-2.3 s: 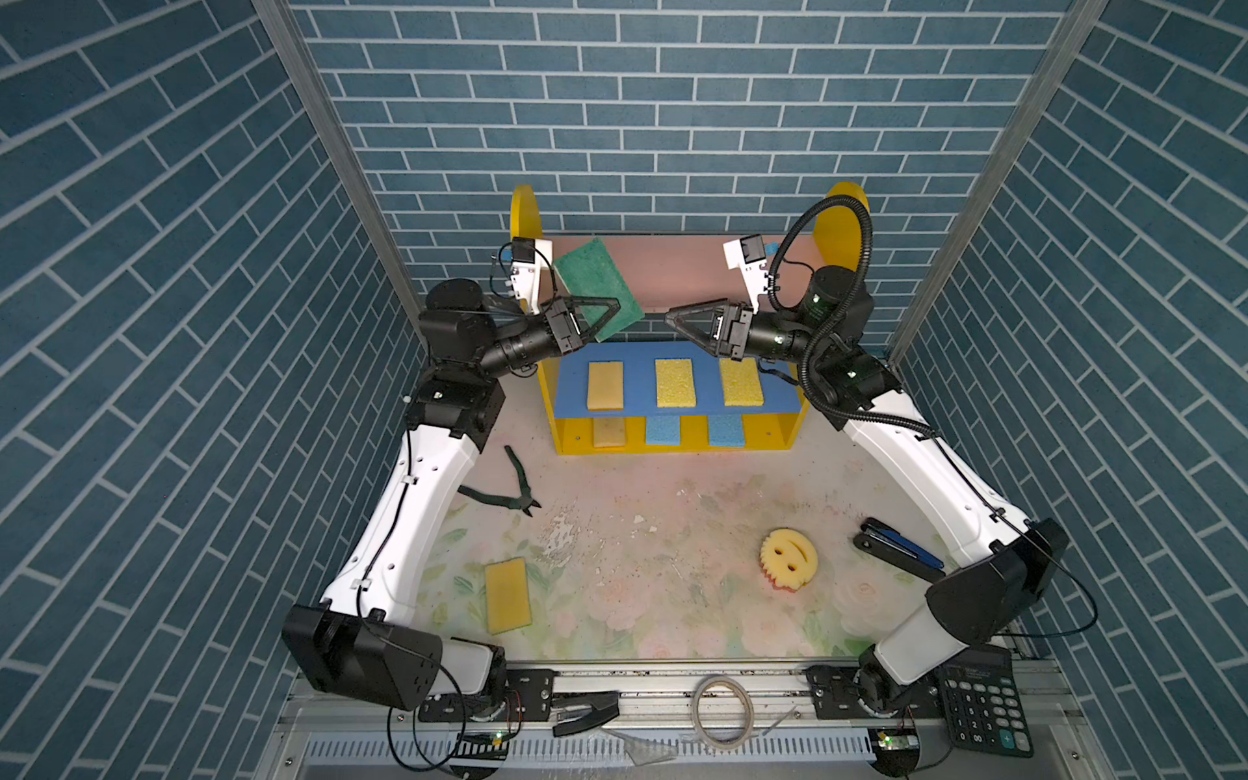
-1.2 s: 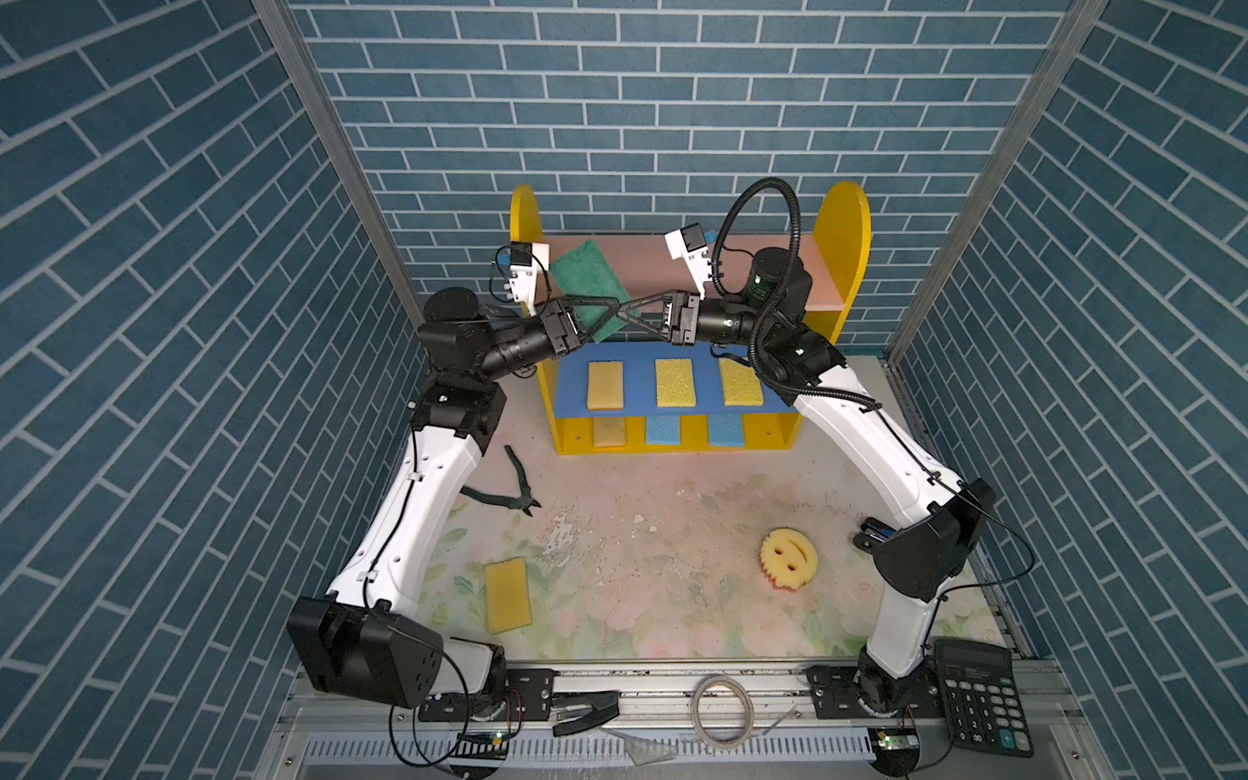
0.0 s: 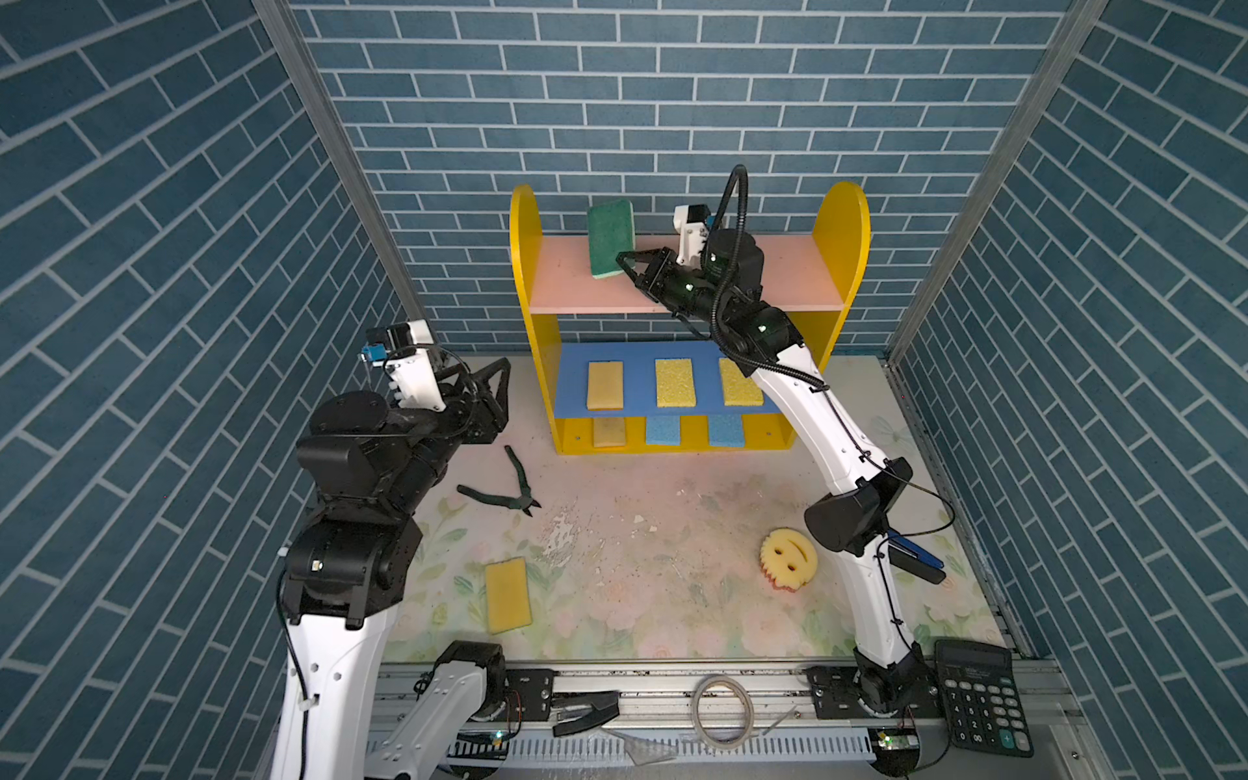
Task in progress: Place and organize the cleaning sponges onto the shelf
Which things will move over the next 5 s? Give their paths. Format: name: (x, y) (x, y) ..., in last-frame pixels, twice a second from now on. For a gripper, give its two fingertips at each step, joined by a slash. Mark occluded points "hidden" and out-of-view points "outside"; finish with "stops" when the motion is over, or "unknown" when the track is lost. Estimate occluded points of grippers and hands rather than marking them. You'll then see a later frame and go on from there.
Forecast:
green scouring sponge: (610, 238) (605, 242) (591, 251) (575, 263) (586, 266) (591, 270) (597, 273) (608, 275) stops
robot's right gripper: (618, 257)/(620, 259) (612, 261)/(613, 262) (595, 270)/(596, 271) (582, 286)/(583, 287) (594, 280)/(597, 282) (590, 279)/(599, 287) (591, 273)/(606, 287) (607, 271)/(624, 287) (619, 268)/(638, 285) (599, 262)/(619, 276) (597, 272)/(622, 282)

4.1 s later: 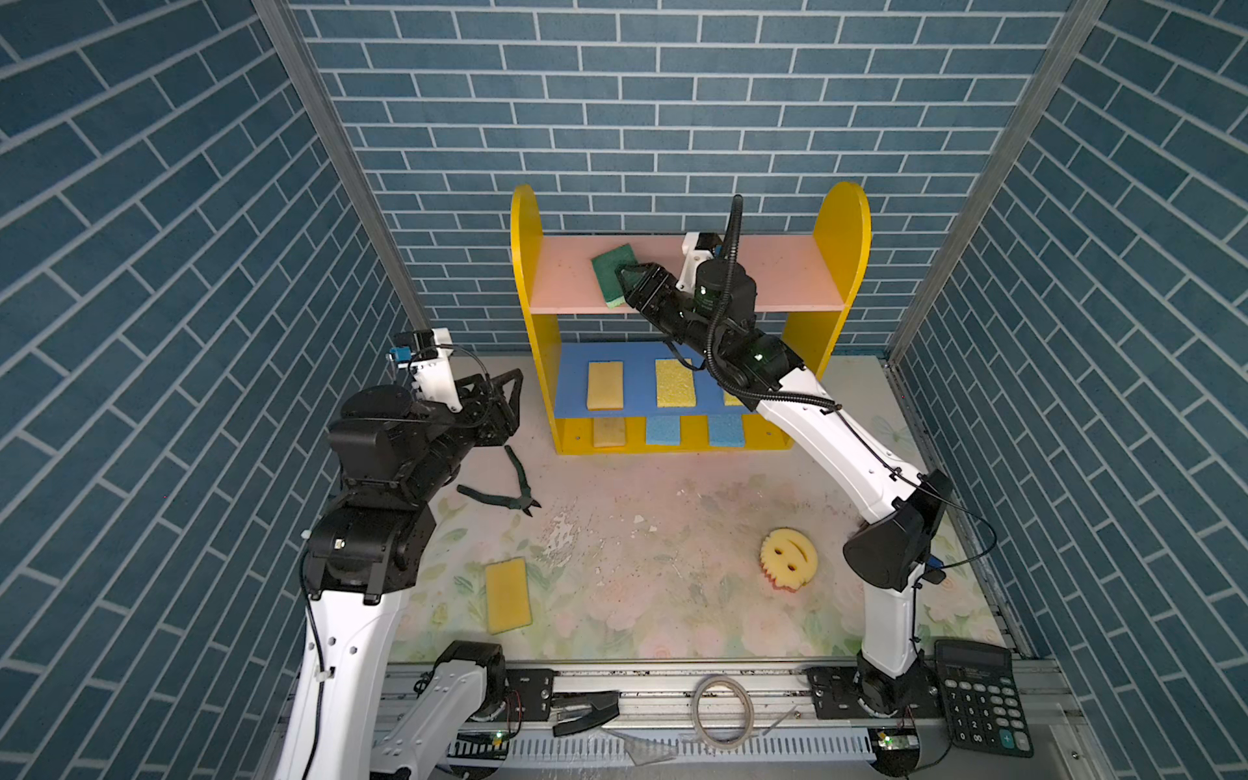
robot's left gripper: (484, 377)/(520, 373) (486, 375)/(521, 371) (491, 374)/(525, 369) (491, 374)/(525, 368) (491, 375)/(524, 370) (492, 377)/(525, 372) (492, 377)/(525, 372) (511, 359)/(536, 355) (579, 323)/(602, 324) (591, 307)/(615, 307) (615, 291)/(631, 293)
robot's right gripper: (618, 268)/(638, 285) (598, 265)/(619, 279) (600, 277)/(627, 285) (609, 286)/(640, 290) (619, 294)/(651, 296) (632, 287)/(650, 292) (601, 283)/(612, 289) (603, 282)/(615, 288) (626, 282)/(634, 283) (646, 300)/(655, 299) (664, 315)/(673, 315)

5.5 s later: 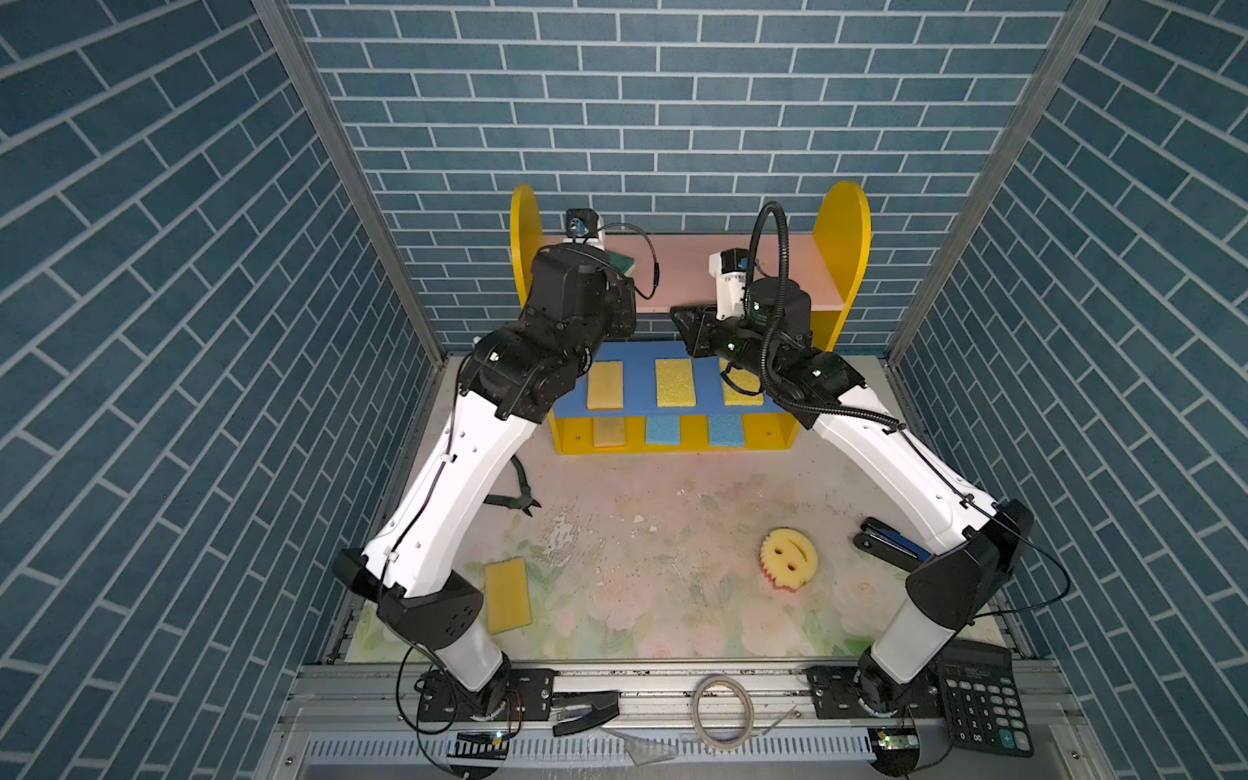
robot's left gripper: (589, 282)/(627, 282) (576, 292)/(610, 283) (583, 291)/(613, 279) (585, 299)/(614, 287) (600, 294)/(627, 283) (614, 293)/(641, 282) (585, 281)/(619, 270) (576, 271)/(617, 264) (571, 274)/(611, 264) (576, 281)/(609, 273) (578, 285)/(603, 278)

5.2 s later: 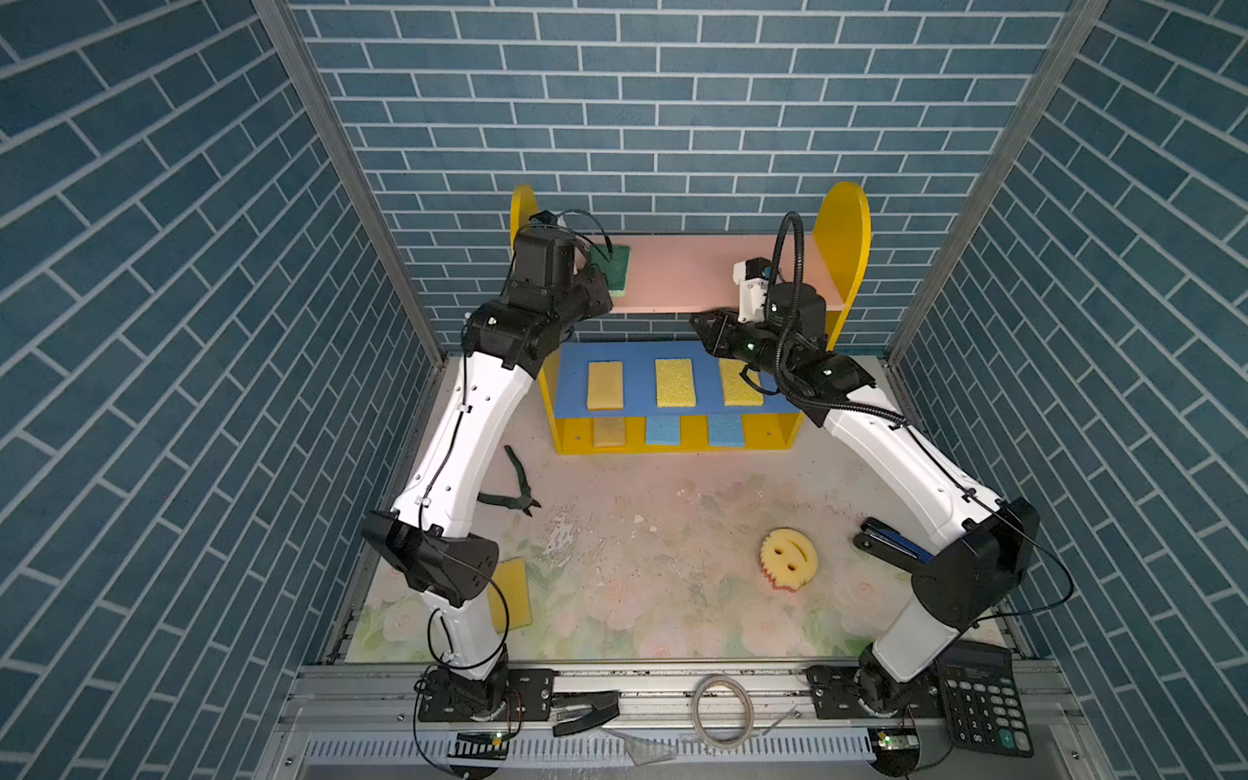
yellow rectangular sponge: (507, 595) (507, 595) (507, 595) (507, 595) (507, 595) (507, 595) (507, 595) (507, 595) (507, 596) (507, 599) (535, 574)
robot's left gripper: (578, 286)/(604, 278) (579, 287)/(604, 278) (544, 274)/(573, 265) (494, 374)/(534, 367) (407, 460)/(457, 440) (388, 463)/(440, 438) (398, 467)/(447, 442) (408, 465)/(457, 440) (411, 465)/(459, 441) (413, 476)/(461, 454) (416, 484)/(464, 462)
robot's right gripper: (692, 317)/(700, 318) (692, 317)/(700, 318) (679, 331)/(688, 331) (613, 394)/(628, 385) (544, 525)/(564, 509) (527, 564)/(546, 554) (524, 591)/(541, 581) (522, 570)/(541, 565) (509, 564)/(526, 563) (512, 571)/(517, 571) (535, 557)/(536, 556)

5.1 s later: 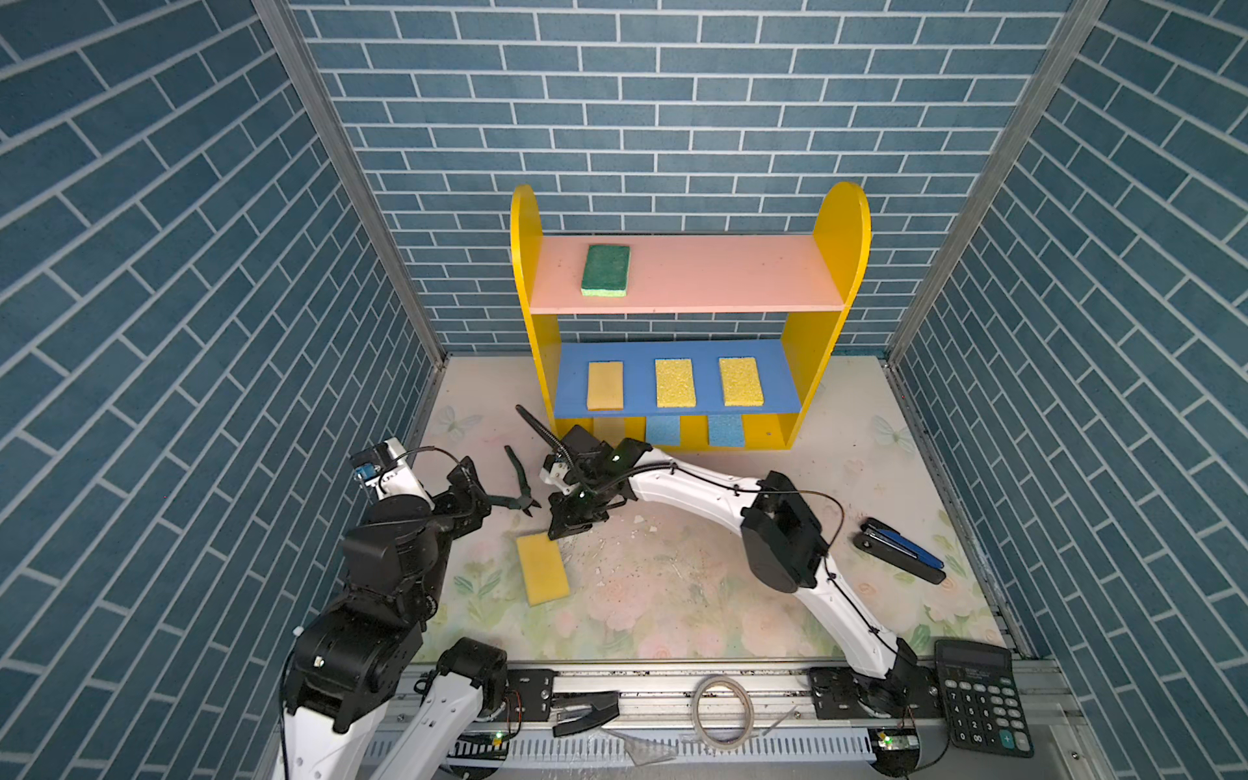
yellow rectangular sponge: (542, 567) (616, 514) (649, 493) (647, 475) (649, 446) (653, 379) (657, 356) (654, 349) (661, 318) (661, 262) (669, 259)
robot's left gripper: (424, 480)/(472, 460) (494, 464)/(535, 452) (581, 481)/(614, 477) (628, 476)/(658, 477) (652, 451)/(656, 451) (656, 368)/(660, 369) (659, 348)/(663, 348) (630, 345)/(663, 349) (499, 374)/(554, 381) (485, 406)/(542, 409) (483, 409)/(542, 413)
robot's right gripper: (550, 536)/(551, 535) (635, 487)/(636, 487) (668, 462)/(669, 462) (659, 450)/(660, 450) (662, 431)/(673, 430) (677, 400)/(695, 396) (671, 378)/(678, 378) (672, 374)/(672, 374) (684, 338)/(685, 338) (681, 284)/(682, 284) (699, 276)/(700, 276)

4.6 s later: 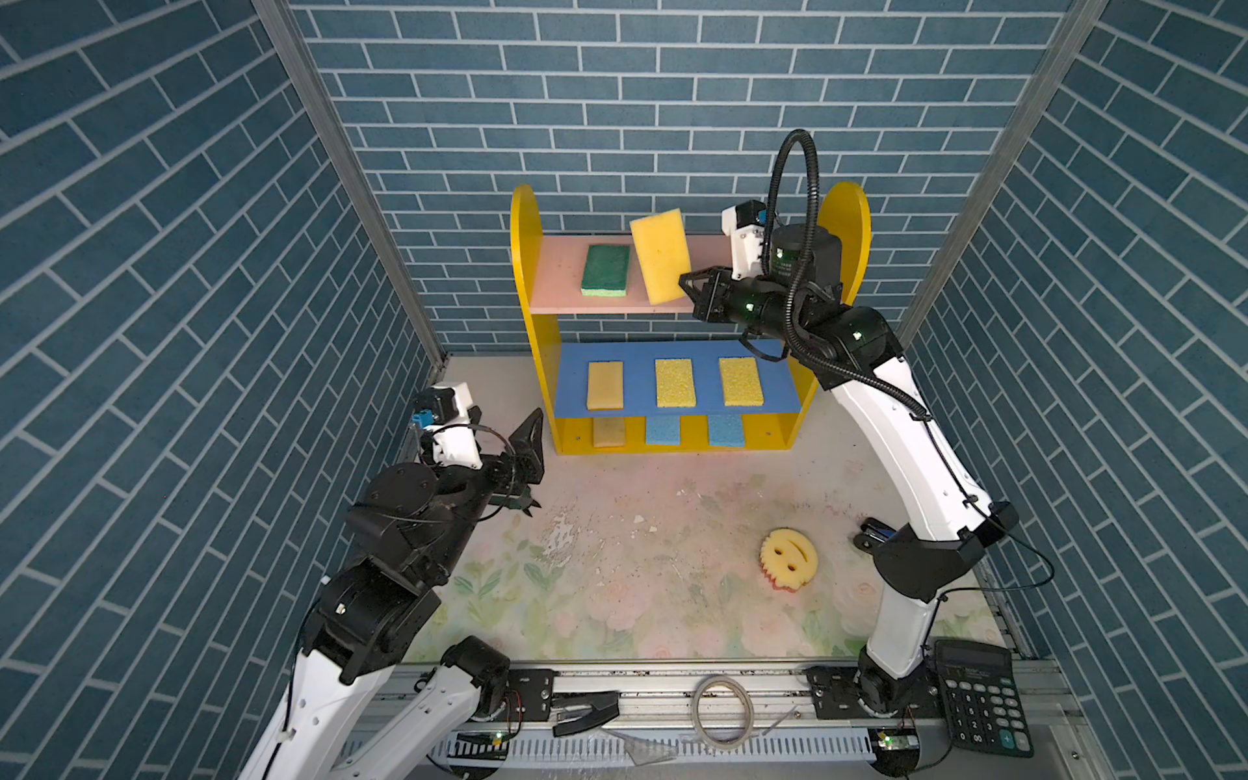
robot's right gripper: (682, 279)/(684, 279) (701, 277)/(703, 277) (686, 284)/(688, 284) (686, 284)/(687, 284) (685, 281)/(694, 285) (688, 276)/(706, 285) (701, 270)/(719, 279) (686, 289)/(687, 290) (659, 312)/(660, 312) (663, 304)/(664, 304) (661, 298)/(663, 298)

